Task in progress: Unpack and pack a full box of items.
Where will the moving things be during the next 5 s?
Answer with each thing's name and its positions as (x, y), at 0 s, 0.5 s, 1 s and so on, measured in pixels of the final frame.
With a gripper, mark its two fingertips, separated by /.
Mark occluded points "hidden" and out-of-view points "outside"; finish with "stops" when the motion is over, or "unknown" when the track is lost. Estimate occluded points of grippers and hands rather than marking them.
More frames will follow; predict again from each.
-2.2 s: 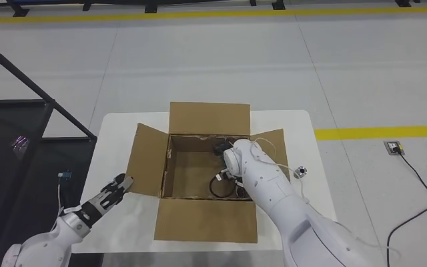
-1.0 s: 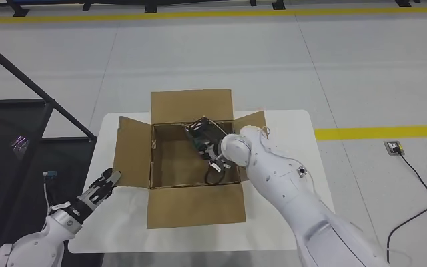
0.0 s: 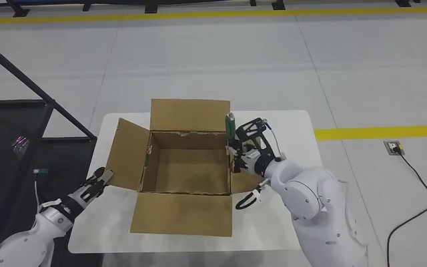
green-handled ratchet wrench: (233, 142) (258, 148) (284, 154) (281, 167) (279, 172) stops
robot's left gripper: (111, 170)/(112, 170) (105, 169)/(105, 169) (96, 172)/(108, 167) stops
robot's right gripper: (229, 148)/(230, 147) (264, 138)/(265, 138) (280, 157)/(281, 157) (279, 171)/(280, 171) (276, 175)/(278, 175) (269, 167)/(283, 170) (257, 141)/(278, 148) (251, 157)/(259, 156) (227, 153)/(247, 155) (223, 141)/(245, 147) (230, 130)/(252, 137)

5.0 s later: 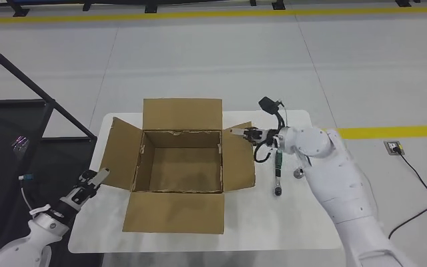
green-handled ratchet wrench: (278, 172) (278, 172) (278, 172) (278, 172) (278, 172) (278, 172) (278, 172) (279, 159) (285, 135) (272, 117) (216, 118)
robot's right gripper: (230, 130)/(252, 137) (262, 145)/(292, 154) (267, 161)/(301, 168) (263, 169)/(297, 173) (266, 173)/(290, 177) (270, 174)/(284, 177) (271, 177)/(280, 179) (275, 175)/(276, 175) (280, 132)/(280, 132) (270, 123)/(271, 123) (214, 127)/(215, 127)

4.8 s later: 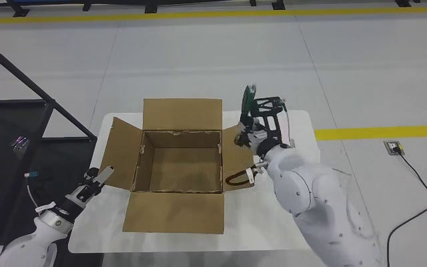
green-handled ratchet wrench: (245, 115) (197, 135) hidden hidden hidden (198, 174) stops
robot's right gripper: (240, 123)/(241, 123) (191, 139)/(192, 139) (195, 167)/(195, 166) (200, 176)/(201, 175) (200, 176)/(201, 175) (190, 186)/(211, 166) (171, 173)/(199, 149) (170, 175)/(205, 147) (271, 159)/(315, 161) (286, 165)/(319, 176) (295, 170)/(303, 173)

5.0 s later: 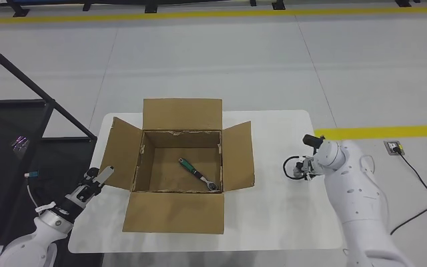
silver metal socket: (299, 172) (287, 146) hidden hidden hidden hidden hidden hidden hidden (212, 169) hidden
robot's right gripper: (295, 170)/(303, 173) (284, 144)/(292, 144) (213, 137)/(220, 133) (190, 159)/(196, 154) (201, 169)/(207, 165) (204, 170)/(209, 166) (204, 170)/(209, 166) (197, 178)/(216, 163) (180, 178)/(208, 155) (163, 175)/(195, 150) (151, 172)/(187, 148)

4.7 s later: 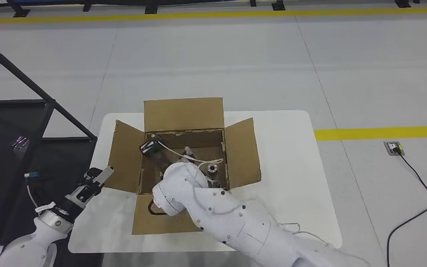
brown cardboard box: (184, 165) (184, 165) (184, 165) (184, 165) (184, 165) (184, 165) (184, 165) (184, 165) (188, 165) (192, 166) (193, 166)
robot's left gripper: (99, 172)/(112, 169) (112, 171)/(125, 172) (141, 174)/(159, 180) (159, 176)/(177, 179) (159, 176)/(178, 178) (139, 166)/(151, 164) (102, 164)/(103, 151) (121, 148)/(130, 131) (138, 147)/(149, 132) (149, 146)/(162, 133) (129, 145)/(133, 136)
robot's right gripper: (159, 176)/(192, 150) (153, 164)/(192, 143) (170, 155)/(209, 140) (261, 141)/(268, 139) (242, 151)/(250, 150) (206, 168)/(219, 158) (192, 163)/(210, 158) (191, 163)/(209, 159) (191, 161)/(206, 155) (191, 161)/(206, 155) (197, 149)/(211, 145)

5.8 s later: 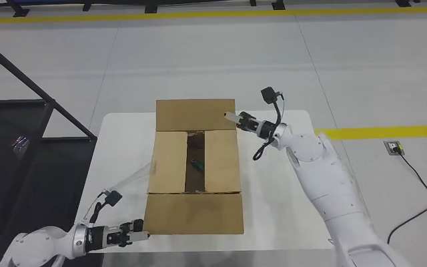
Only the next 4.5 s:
robot's left gripper: (144, 227)/(147, 236) (147, 220)/(141, 232) (141, 202)/(127, 210) (144, 181)/(150, 182) (148, 176)/(163, 179) (153, 175)/(170, 178) (151, 169)/(167, 171) (119, 160)/(117, 154) (119, 162)/(117, 155) (133, 191)/(125, 178)
robot's right gripper: (225, 115)/(238, 118) (225, 108)/(240, 119) (223, 104)/(238, 118) (222, 101)/(234, 114) (223, 116)/(226, 120) (215, 138)/(221, 145) (213, 143)/(220, 158) stops

